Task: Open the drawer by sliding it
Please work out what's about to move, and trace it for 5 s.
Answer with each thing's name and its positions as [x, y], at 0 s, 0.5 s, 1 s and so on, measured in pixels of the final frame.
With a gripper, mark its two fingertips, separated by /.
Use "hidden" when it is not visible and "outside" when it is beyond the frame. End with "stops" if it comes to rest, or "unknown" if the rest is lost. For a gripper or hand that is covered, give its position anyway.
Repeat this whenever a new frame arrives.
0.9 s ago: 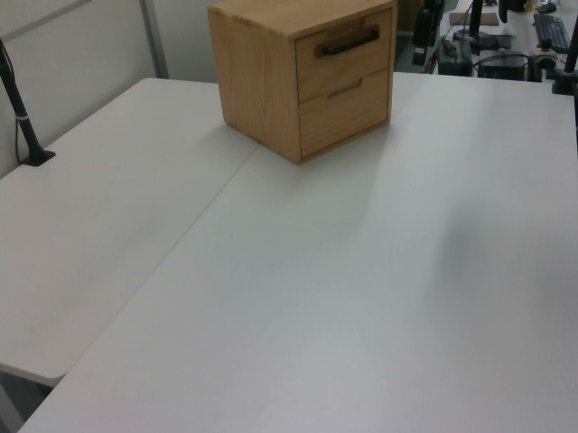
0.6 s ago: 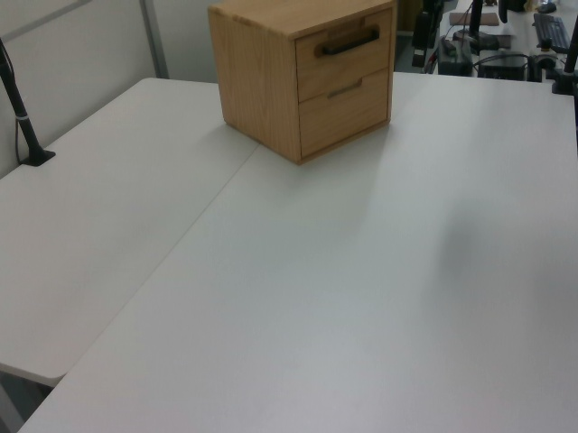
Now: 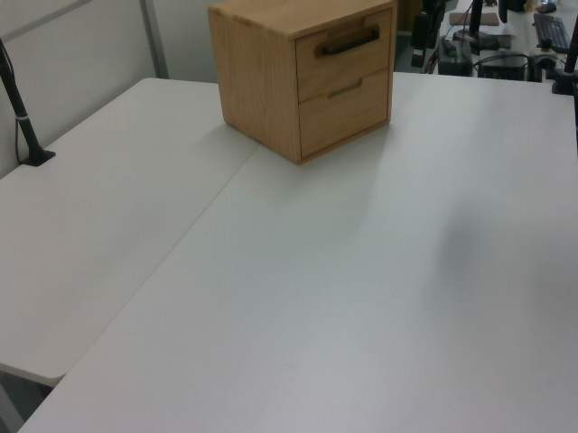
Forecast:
gripper: [428, 49]/[417, 66] [429, 54]/[416, 71] [425, 48]/[395, 58] [407, 46]/[369, 39] [379, 28]/[366, 19] [366, 39]/[355, 29] [364, 47]/[352, 38] [362, 50]/[351, 42] [359, 46]/[353, 41] [364, 54]/[353, 45] [361, 51]/[354, 46]

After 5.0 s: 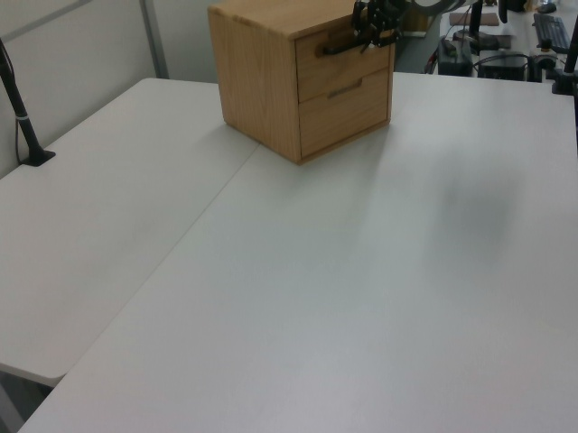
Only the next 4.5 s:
wooden drawer with black handle: [318, 47] [319, 48] [333, 52] [348, 57] [357, 61] [363, 63] [372, 72] stops
gripper: [361, 51]/[354, 46] [362, 51]/[355, 46] [383, 58]/[375, 53] [404, 64]/[394, 61] [414, 65]/[405, 63] [422, 66]/[413, 64] [438, 75]/[417, 73] [454, 74]/[416, 77] [459, 65]/[432, 73] [458, 41]/[446, 53]

